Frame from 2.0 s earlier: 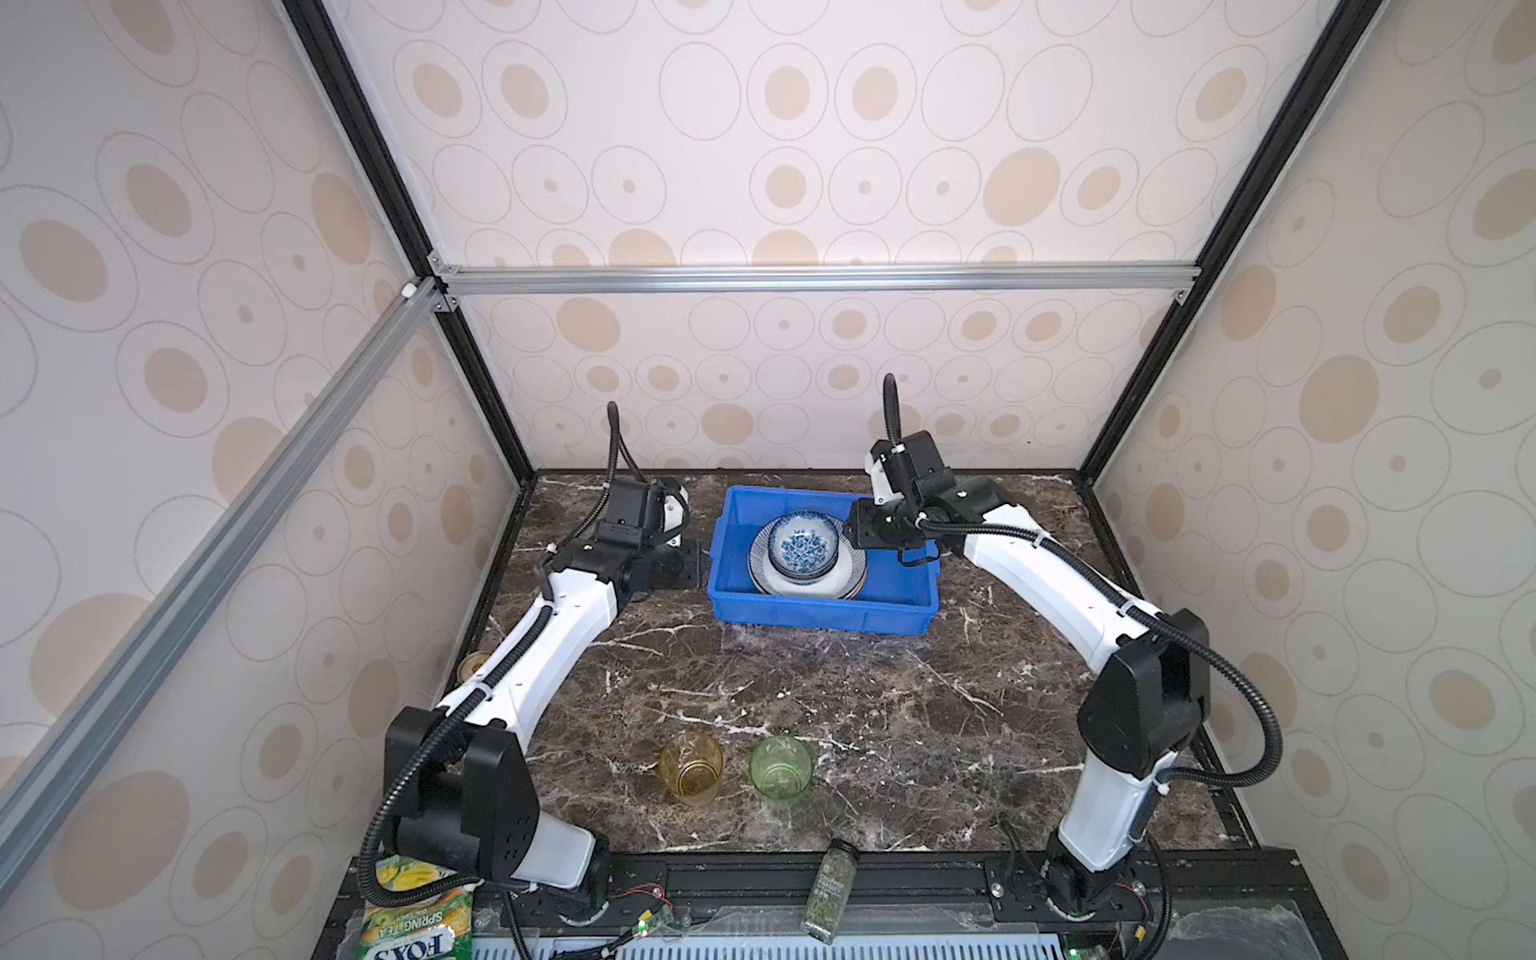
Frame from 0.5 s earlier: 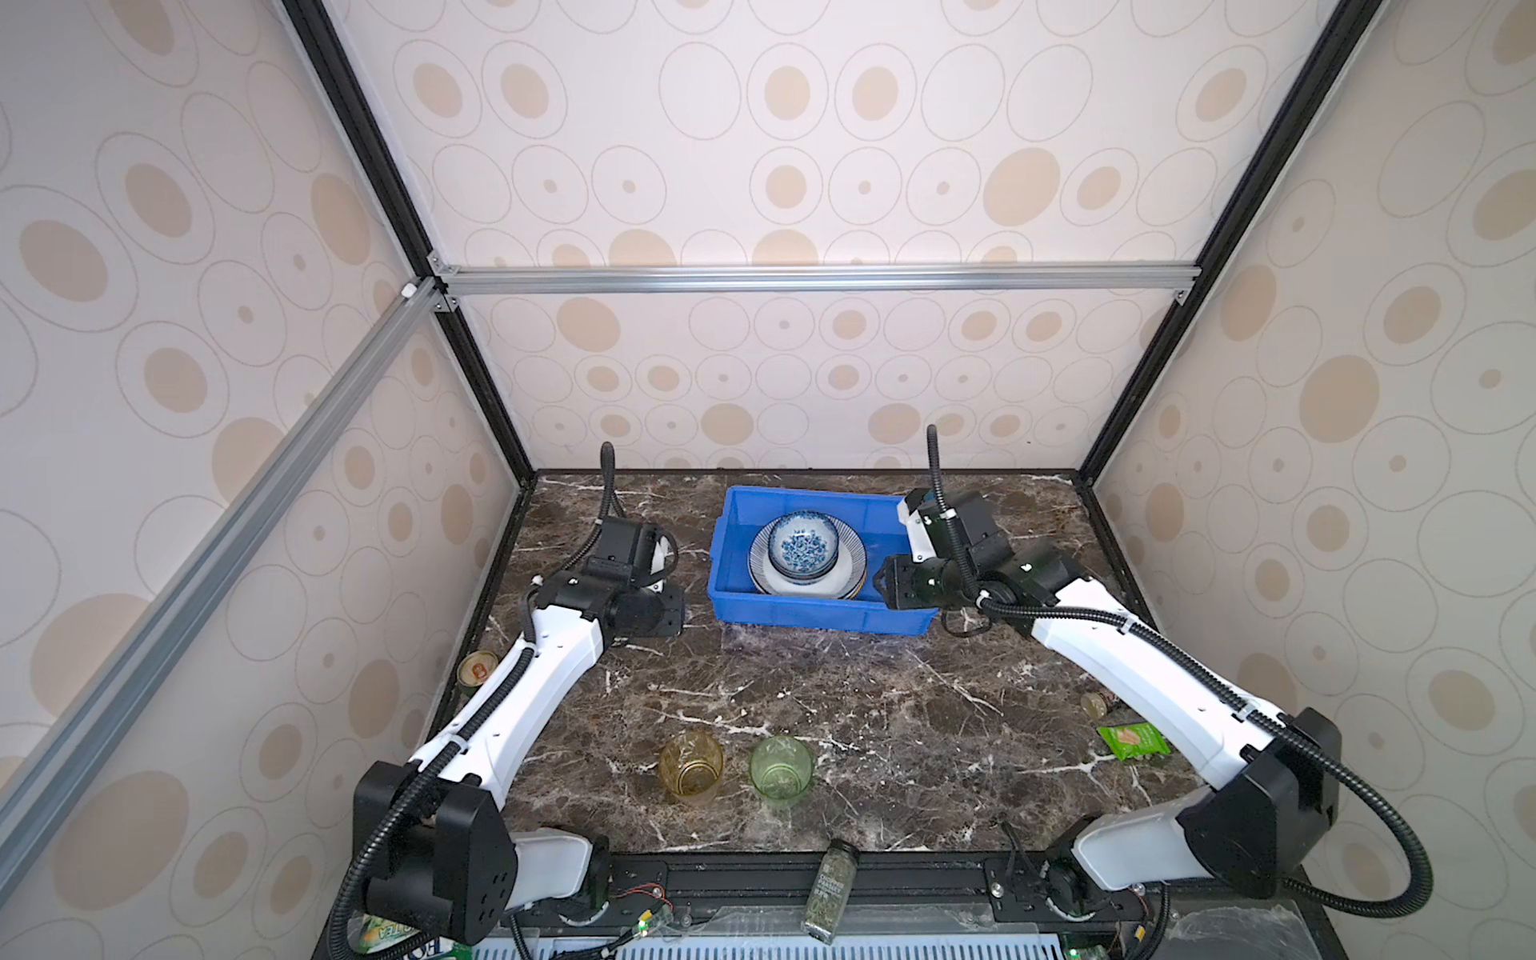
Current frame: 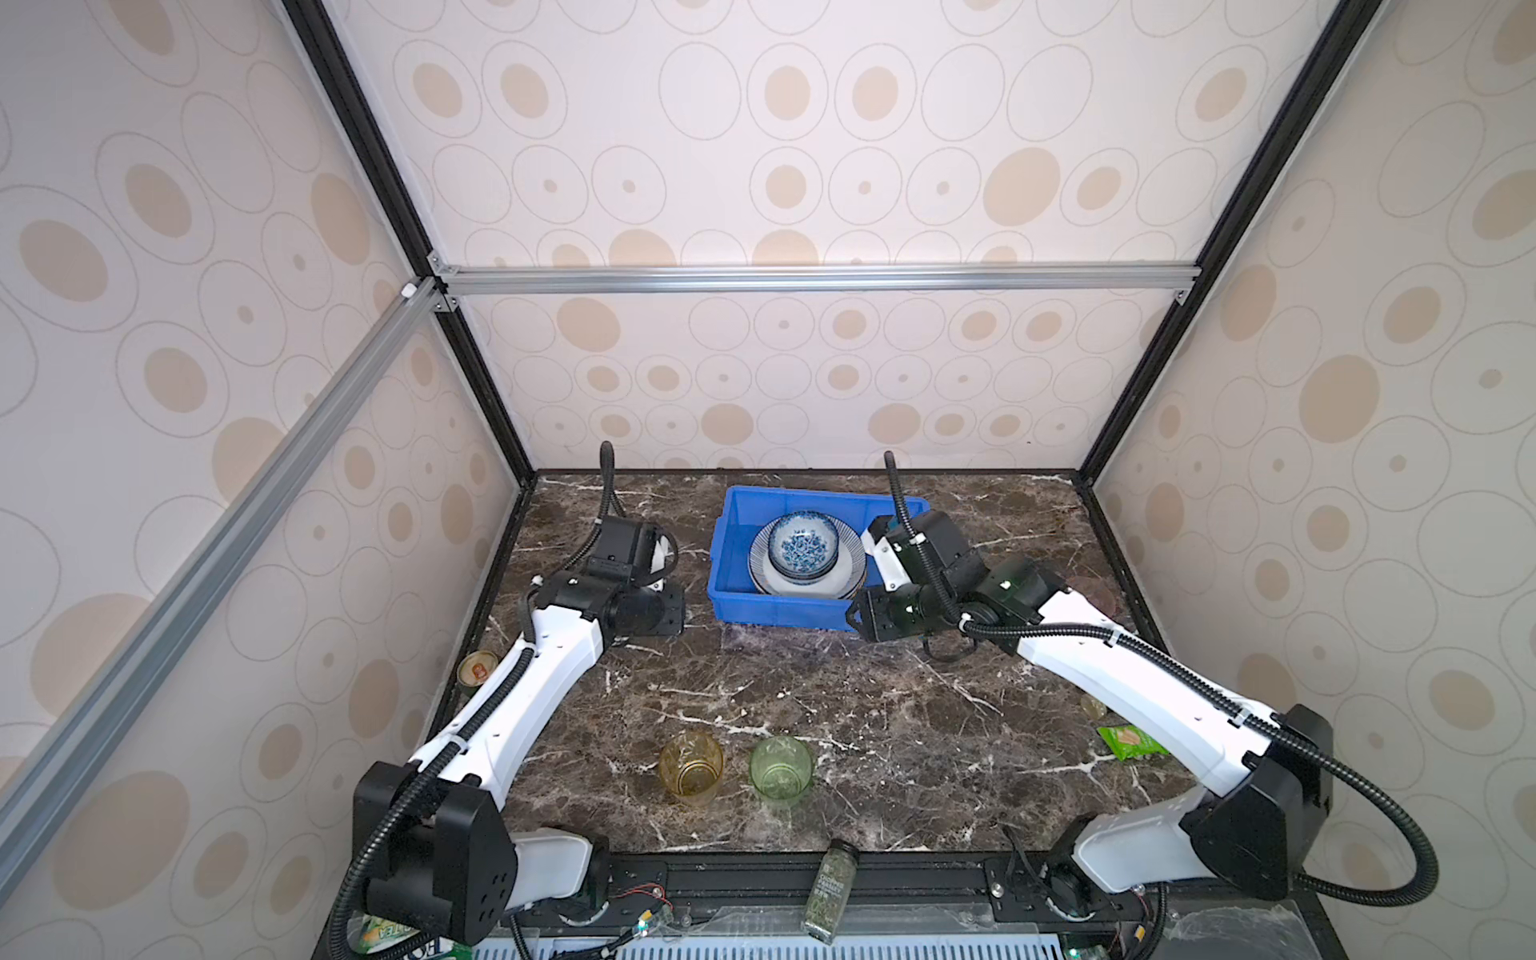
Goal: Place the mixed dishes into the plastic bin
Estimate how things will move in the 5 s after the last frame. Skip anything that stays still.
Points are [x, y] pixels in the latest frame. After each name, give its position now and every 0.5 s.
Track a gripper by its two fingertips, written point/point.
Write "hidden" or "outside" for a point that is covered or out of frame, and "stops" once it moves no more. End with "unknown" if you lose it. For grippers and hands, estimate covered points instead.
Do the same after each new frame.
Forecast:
green translucent cup: [780, 770] [780, 770] [780, 770] [780, 770] [780, 770] [777, 768] [772, 764] [768, 761] [795, 709] [822, 658] [852, 614]
robot's left gripper: [665, 614]/[683, 612] [666, 609]/[685, 608] [665, 607]/[684, 606] [665, 609]/[684, 608] [664, 611]/[683, 609] [664, 611]/[683, 610] [663, 612]/[682, 610] [663, 611]/[682, 609] [665, 610]/[684, 609] [672, 591]/[691, 589] [678, 581]/[697, 579]
robot's right gripper: [849, 617]/[873, 612] [833, 656]/[855, 647] [817, 698]/[837, 686] [806, 740]/[825, 726] [803, 759]/[819, 745] [801, 757]/[810, 750] [798, 755]/[801, 752] [791, 740]/[792, 739] [813, 697]/[814, 696] [846, 645]/[848, 644] [876, 595]/[877, 595]

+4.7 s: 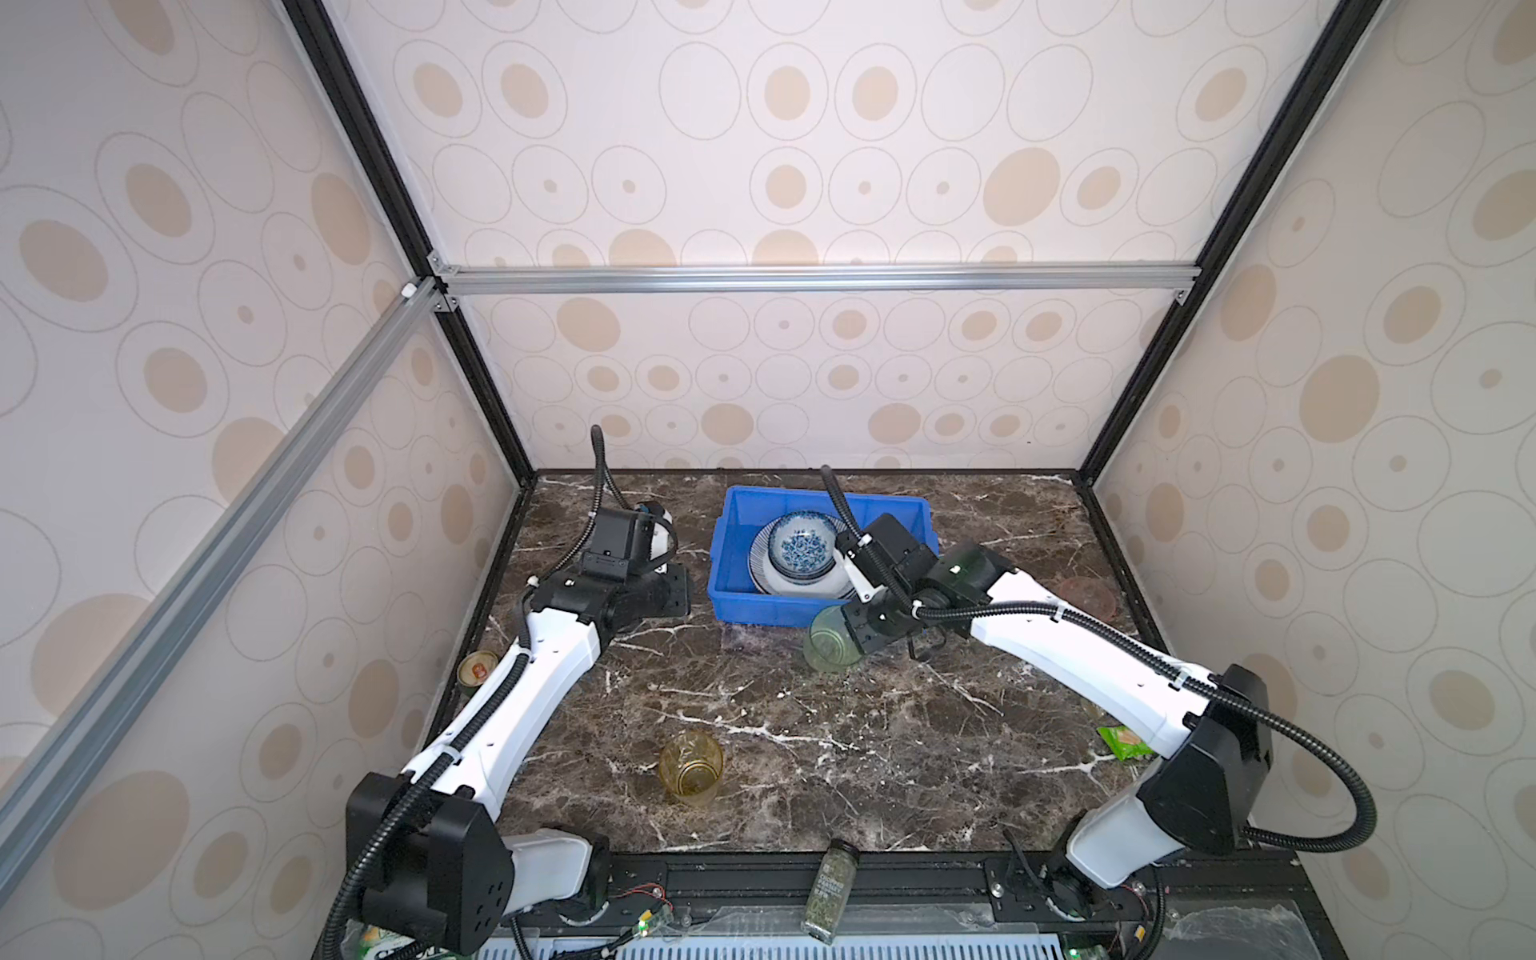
green translucent cup: [833, 638] [865, 597] [891, 574] [897, 564] [890, 564] [890, 572] stops
robot's right gripper: [860, 625]/[861, 624] [892, 581]/[893, 581] [922, 566]/[923, 566] [926, 558]/[927, 558] [916, 554]/[918, 554] [917, 565]/[919, 564] [915, 574]/[916, 574] [915, 572]/[916, 572] [913, 575]/[921, 572] [909, 573]/[923, 569] [914, 554]/[934, 549]

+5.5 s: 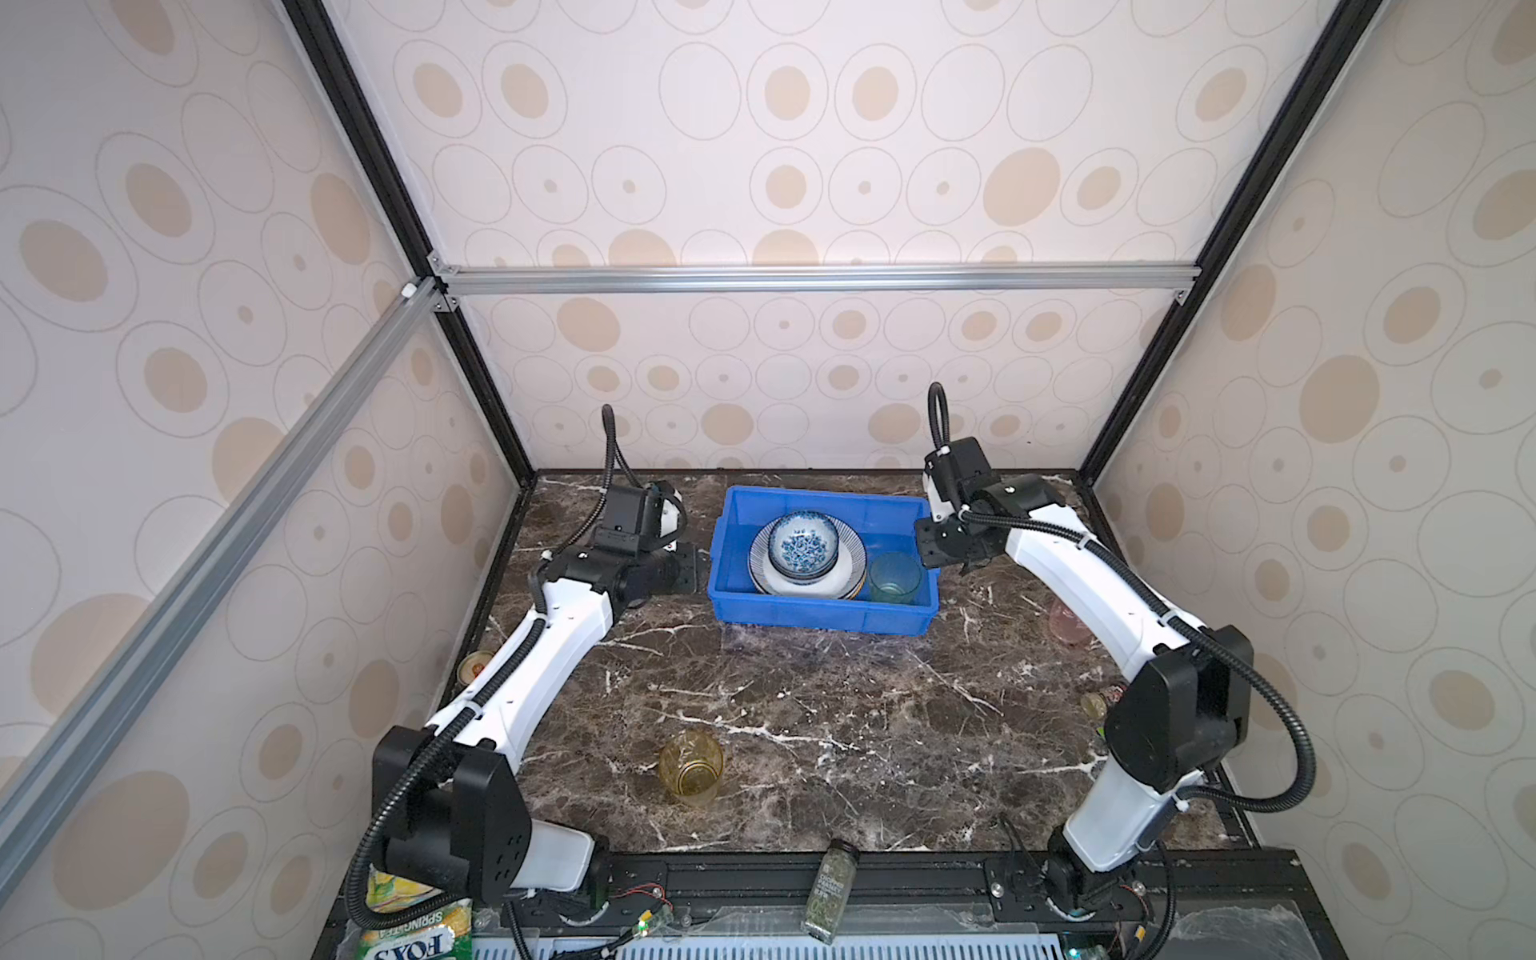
pink translucent cup: [1080, 610] [1080, 610] [1080, 610] hidden [1080, 610] [1080, 610] [1080, 610] [1079, 610] [1059, 603] [1029, 592] [999, 579]
robot's left gripper: [686, 568]/[704, 566] [696, 566]/[715, 565] [711, 568]/[730, 567] [714, 569]/[732, 568] [716, 571]/[734, 570] [722, 564]/[740, 563] [726, 563]/[744, 562] [728, 554]/[746, 554] [728, 558]/[746, 557] [725, 555]/[744, 554] [714, 549]/[734, 549]
robot's right gripper: [924, 551]/[949, 547] [947, 577]/[973, 574] [984, 585]/[1010, 587] [1043, 596]/[1067, 607] [1087, 602]/[1107, 617] [1119, 596]/[1139, 612] [1107, 603]/[1122, 616] [1106, 613]/[1113, 619] [1103, 618]/[1104, 619] [1053, 595]/[1055, 595] [1033, 583]/[1035, 584]

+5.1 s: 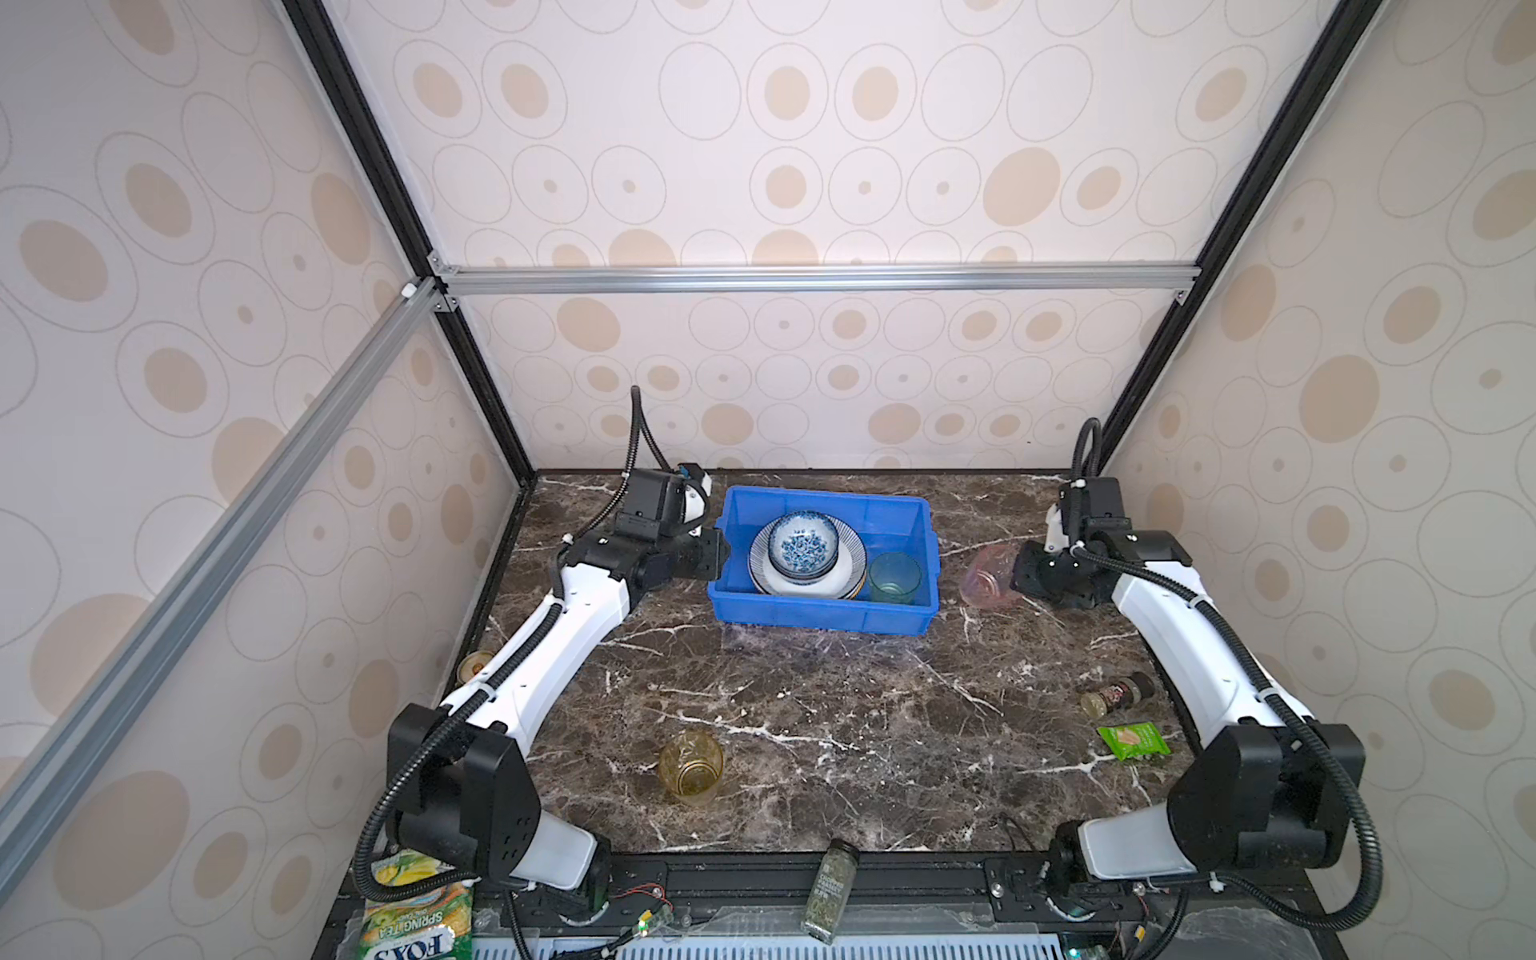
pink translucent cup: [994, 576] [952, 556] [910, 538] [900, 544] [897, 551] [895, 556] [895, 561] stops
robot's left gripper: [711, 550]/[731, 550] [702, 547]/[722, 547] [695, 550]/[717, 550] [695, 552]/[717, 552] [696, 553]/[717, 553] [697, 556]/[718, 556] [698, 557]/[719, 557] [698, 557]/[719, 557] [698, 557]/[719, 558] [697, 557]/[720, 557] [688, 578]/[712, 578]
robot's right gripper: [1023, 582]/[1024, 583] [995, 539]/[997, 539] [942, 532]/[943, 532] [928, 535]/[929, 535] [925, 544]/[927, 543] [921, 545]/[923, 545] [920, 552]/[921, 552] [920, 556]/[922, 556] [919, 564]/[921, 563] [914, 565]/[924, 563] [915, 554]/[935, 550]

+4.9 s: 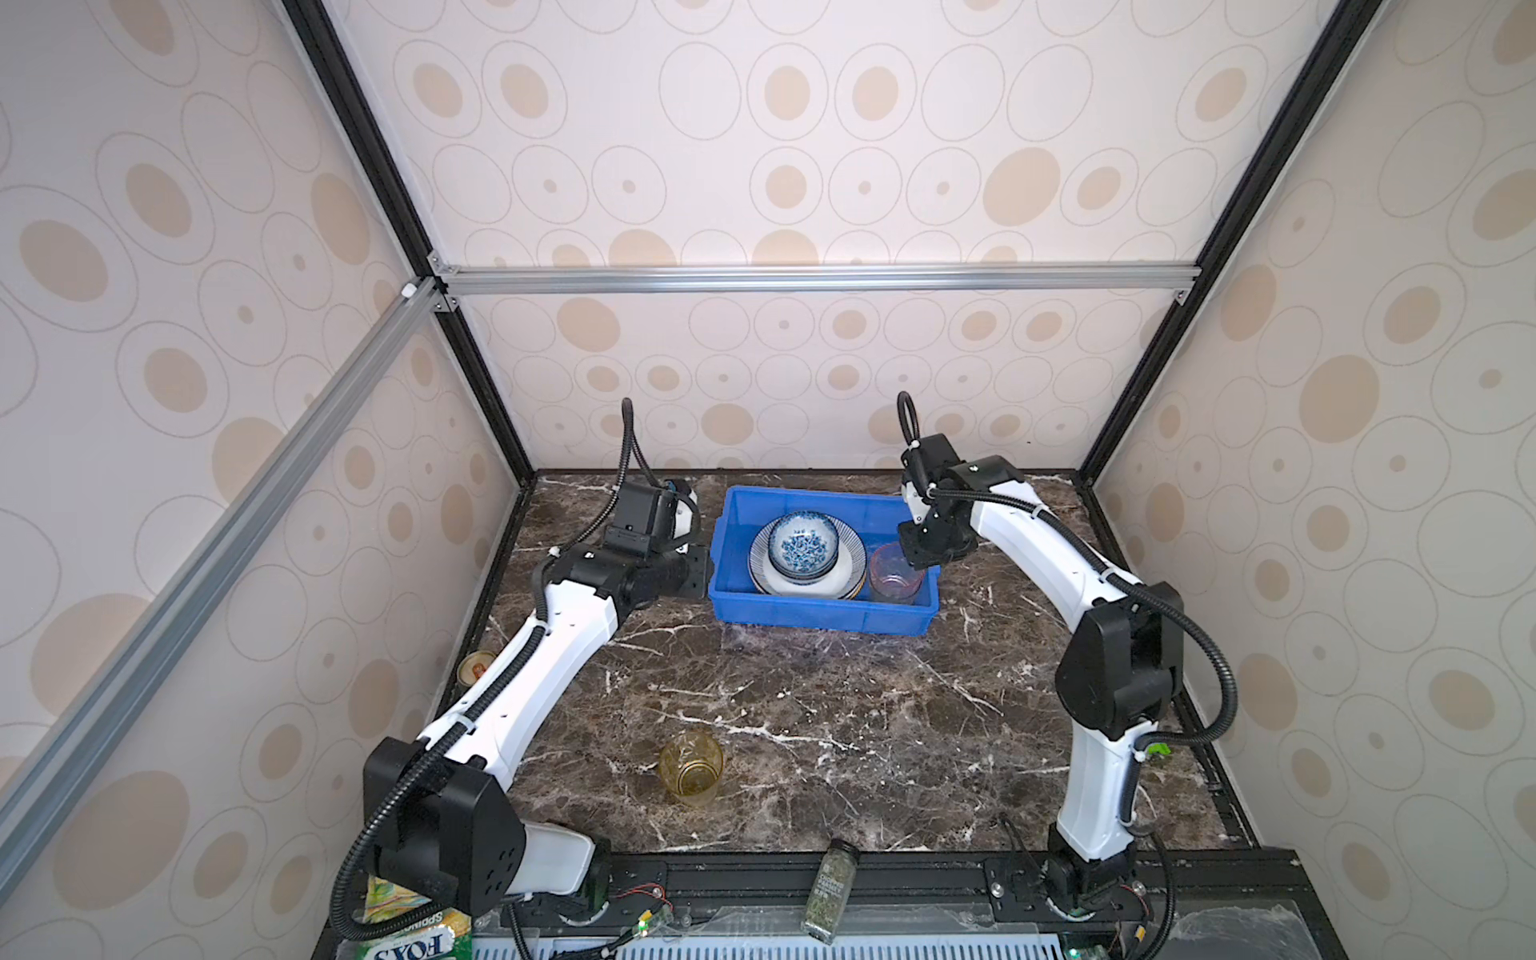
yellow translucent cup: [691, 763] [691, 763] [691, 763] [691, 763] [691, 763] [691, 763] [692, 763] [696, 760] [703, 740] [728, 698] [761, 648]
robot's left gripper: [691, 568]/[715, 569] [678, 607]/[702, 607] [672, 655]/[697, 654] [670, 701]/[695, 700] [660, 732]/[685, 731] [660, 763]/[685, 762] [667, 764]/[682, 763] [673, 765]/[676, 765] [680, 741]/[681, 741] [699, 693]/[699, 693] [734, 648]/[735, 648]
robot's right gripper: [913, 561]/[931, 557] [923, 532]/[945, 528] [925, 536]/[949, 532] [930, 545]/[955, 542] [924, 548]/[948, 545] [920, 547]/[944, 545] [920, 547]/[944, 545] [921, 546]/[945, 545] [927, 549]/[951, 547] [946, 556]/[973, 552] [966, 563]/[998, 559]

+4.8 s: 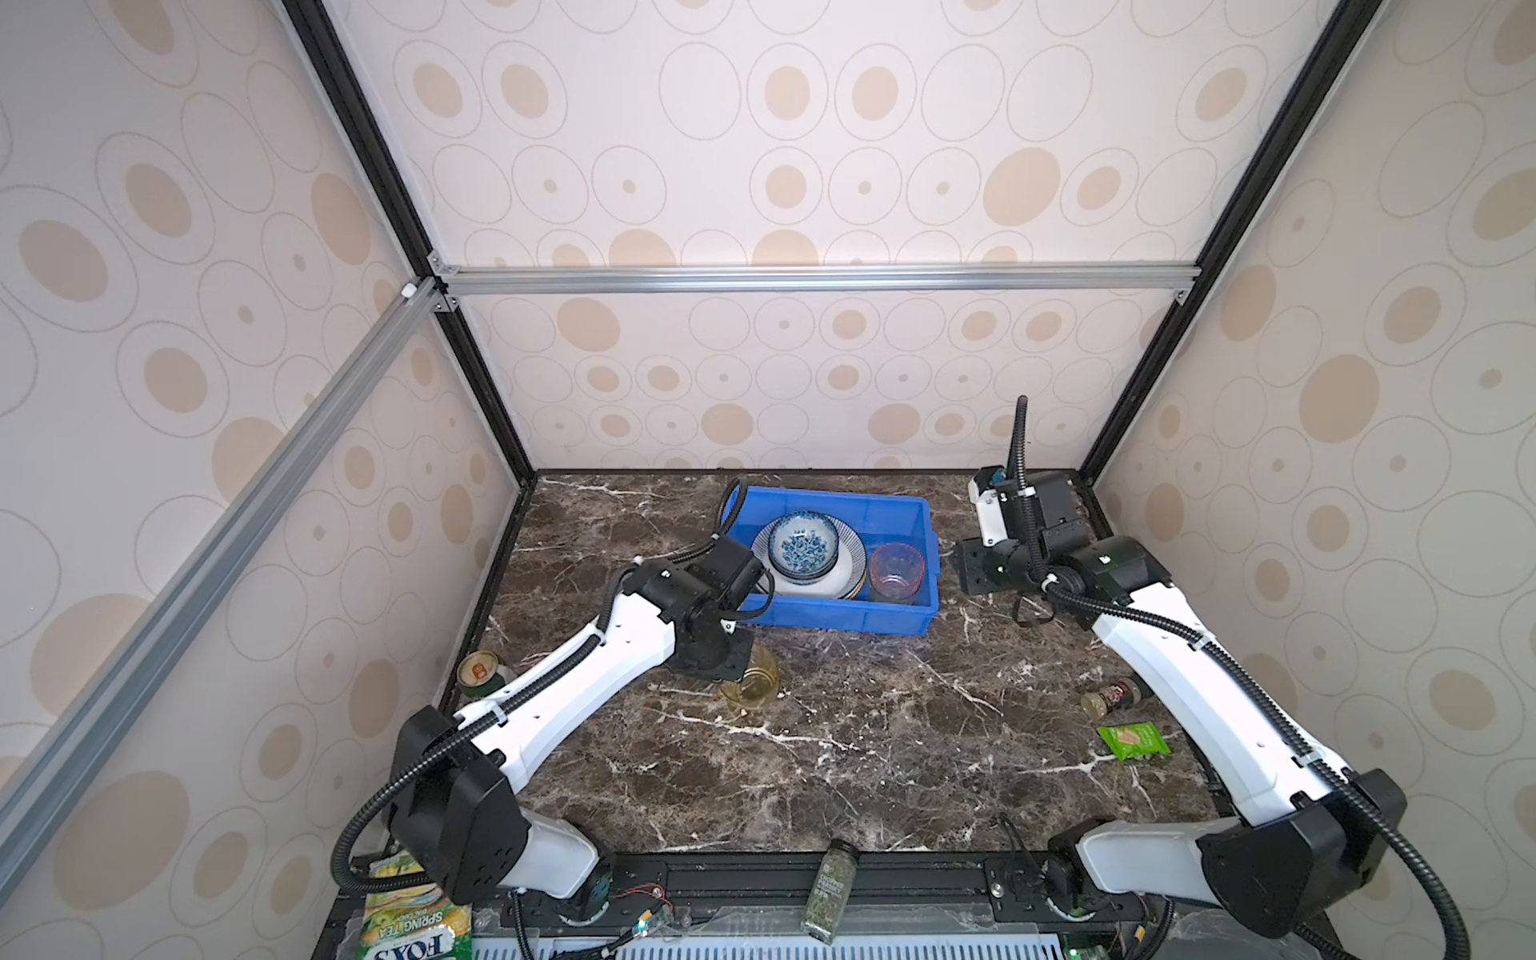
yellow translucent cup: [751, 672] [775, 612] [813, 572] [847, 538] [871, 535] [885, 540] [888, 550] [889, 561] stops
robot's left gripper: [725, 672]/[725, 672] [752, 607]/[752, 607] [790, 550]/[790, 551] [827, 530]/[828, 530] [851, 521]/[851, 522] [864, 534]/[865, 534] [869, 542]/[869, 542] [868, 548]/[868, 549] [869, 553]/[870, 553] [869, 557]/[877, 559] [876, 559]/[887, 562]
robot's right gripper: [954, 559]/[985, 554] [983, 573]/[1017, 571] [992, 566]/[1023, 569] [995, 561]/[1026, 563] stops

